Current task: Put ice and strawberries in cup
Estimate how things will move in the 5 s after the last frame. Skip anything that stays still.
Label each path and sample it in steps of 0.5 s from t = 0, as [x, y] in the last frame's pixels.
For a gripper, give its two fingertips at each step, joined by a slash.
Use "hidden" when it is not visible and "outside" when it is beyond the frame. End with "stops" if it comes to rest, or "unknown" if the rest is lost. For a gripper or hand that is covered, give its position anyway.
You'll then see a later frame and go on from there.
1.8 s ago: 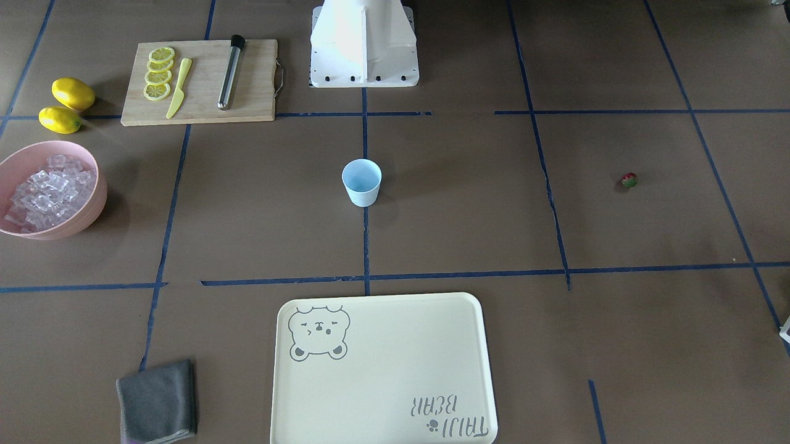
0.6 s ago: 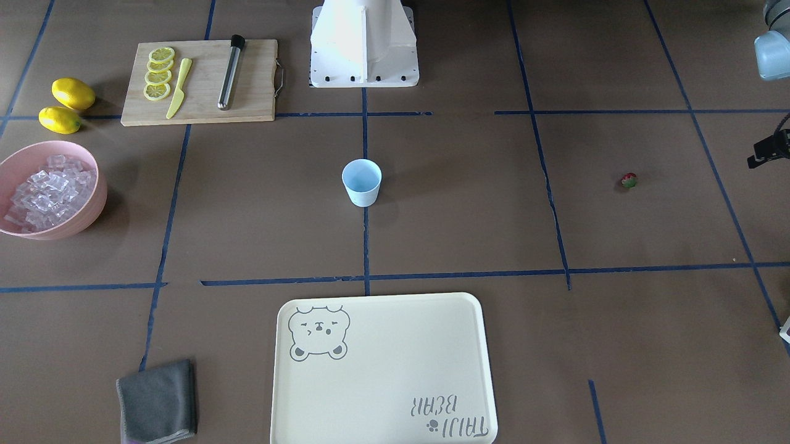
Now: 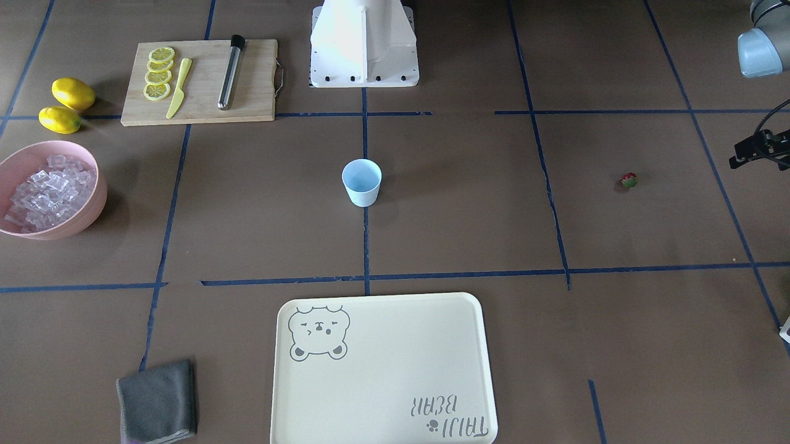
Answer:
clear ice cube: [38, 180] [38, 180] [38, 180] [38, 180] [38, 180] [38, 180] [38, 180] [38, 180] [47, 179] [65, 176] [82, 173]
robot's left gripper: [779, 165]/[733, 163] [775, 160]/[729, 157] [774, 160]/[729, 157] [773, 160]/[728, 157] [772, 159]/[727, 156] [767, 159]/[723, 155] stops
robot's right gripper: outside [26, 162]/outside [58, 166]/[14, 188] [63, 167]/[20, 189] [58, 165]/[16, 186] [57, 167]/[18, 186] [56, 169]/[21, 186] [49, 175]/[33, 183] [46, 168]/[32, 175] [43, 156]/[29, 163] [109, 170]/[95, 177]

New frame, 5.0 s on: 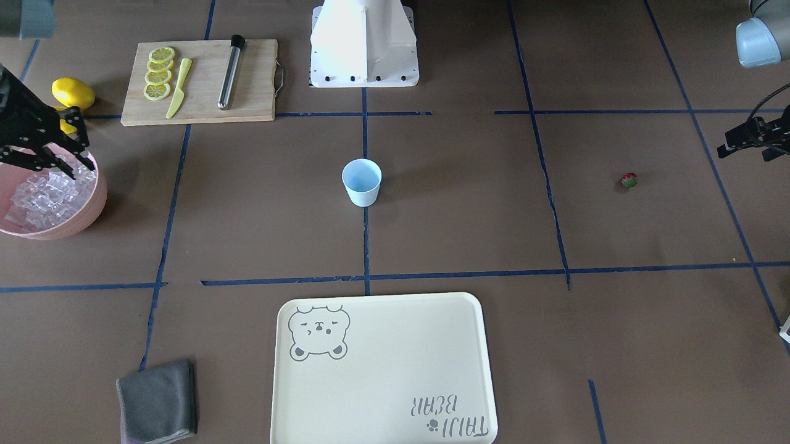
clear ice cube: [83, 173] [228, 171] [329, 173] [343, 180] [357, 187] [363, 190] stops
robot's right gripper: [111, 170]/[97, 177] [271, 162]/[258, 168] [348, 170]/[335, 174] [363, 172]/[350, 175] [375, 165]/[346, 174] [332, 175]/[295, 185] [218, 194]/[178, 201] [109, 198]/[66, 201] [69, 183]/[27, 182] stops

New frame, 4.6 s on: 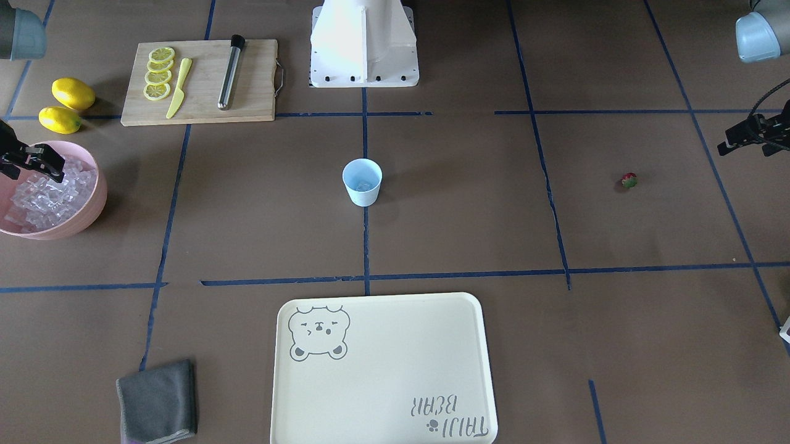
clear ice cube: [52, 189] [52, 189] [52, 189] [52, 189] [52, 189] [52, 189] [54, 183] [59, 169] [148, 163] [287, 166] [359, 171]
robot's right gripper: [63, 179]/[23, 176] [67, 181]/[28, 178] [74, 183]/[35, 181] [73, 187]/[43, 185] [67, 186]/[46, 185] [67, 186]/[47, 184] [67, 184]/[55, 183] [66, 163]/[54, 163] [158, 163]/[146, 163] [312, 163]/[301, 162] [369, 172]/[358, 171]

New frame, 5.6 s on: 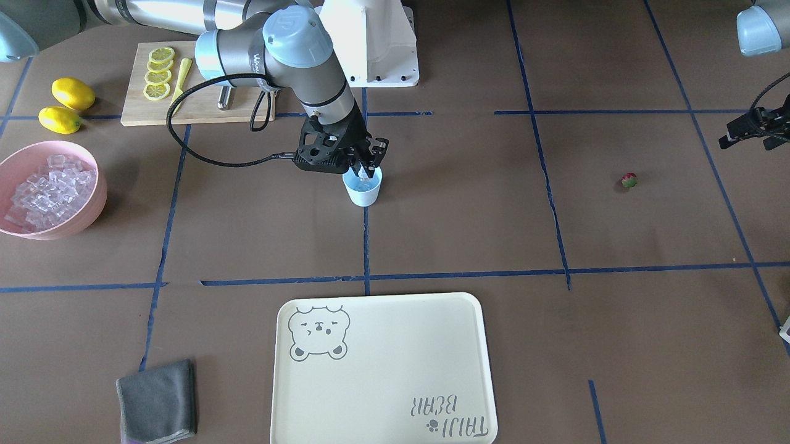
clear ice cube: [41, 211] [41, 211] [41, 211] [41, 211] [41, 211] [41, 211] [41, 211] [41, 211] [41, 211] [39, 205] [59, 197]
robot's right gripper: [371, 176]/[361, 175] [367, 171]/[338, 169] [262, 188]/[221, 182] [140, 204]/[94, 199] [83, 196]/[30, 200] [64, 202]/[16, 205] [61, 207]/[17, 206] [63, 206]/[21, 205] [58, 208]/[32, 207] [55, 207]/[38, 207] [51, 193]/[32, 192]

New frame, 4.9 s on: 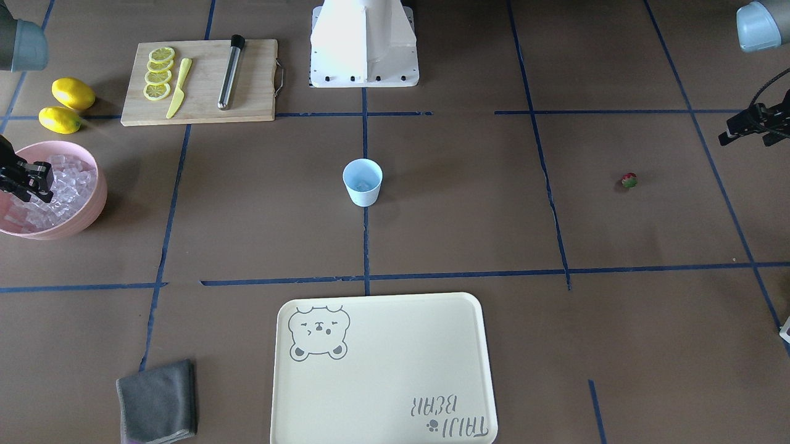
clear ice cube: [38, 201] [115, 185] [189, 174] [255, 176] [322, 177] [356, 180] [363, 184] stops
robot's left gripper: [765, 143]/[723, 141] [765, 143]/[723, 141] [765, 142]/[723, 141] [765, 142]/[723, 141] [765, 142]/[723, 140] [765, 142]/[723, 141] [761, 143]/[720, 144] [709, 161]/[666, 167] [662, 171]/[619, 174] [647, 179]/[608, 177] [647, 181]/[610, 178]
robot's right gripper: [52, 199]/[34, 199] [81, 182]/[63, 181] [227, 168]/[210, 166] [333, 169]/[318, 167] [363, 179]/[349, 177] [370, 179]/[353, 177] [374, 173]/[334, 169] [282, 182]/[238, 181] [229, 190]/[185, 191] stops

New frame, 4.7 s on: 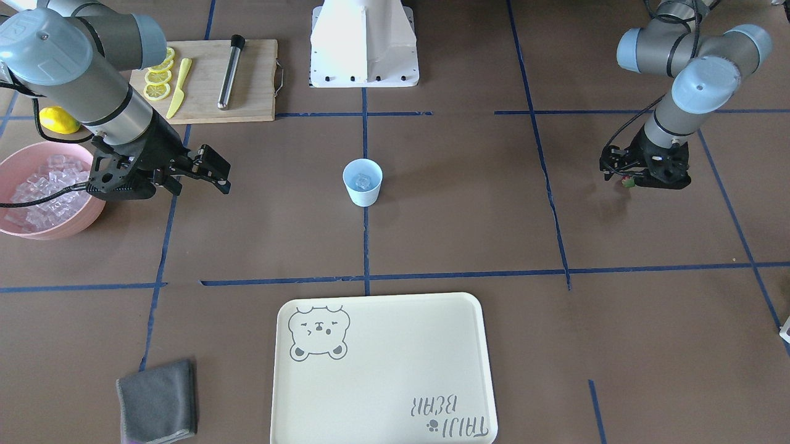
red strawberry: [628, 180] [628, 180] [628, 180] [627, 177] [597, 172] [526, 172] [454, 172] [409, 170] [384, 169] [369, 170] [369, 180]
robot's left gripper: [646, 181]/[608, 178] [648, 181]/[611, 179] [648, 180]/[615, 178] [637, 181]/[623, 180] [622, 165]/[608, 164] [556, 162]/[543, 162] [453, 167]/[440, 168] [406, 173]/[393, 173] [386, 167]/[372, 167] [374, 169]/[361, 169] [377, 171]/[353, 170]
robot's right gripper: [228, 190]/[183, 192] [228, 191]/[183, 193] [228, 191]/[183, 193] [228, 191]/[183, 192] [219, 188]/[175, 189] [190, 191]/[146, 190] [169, 194]/[123, 194] stops

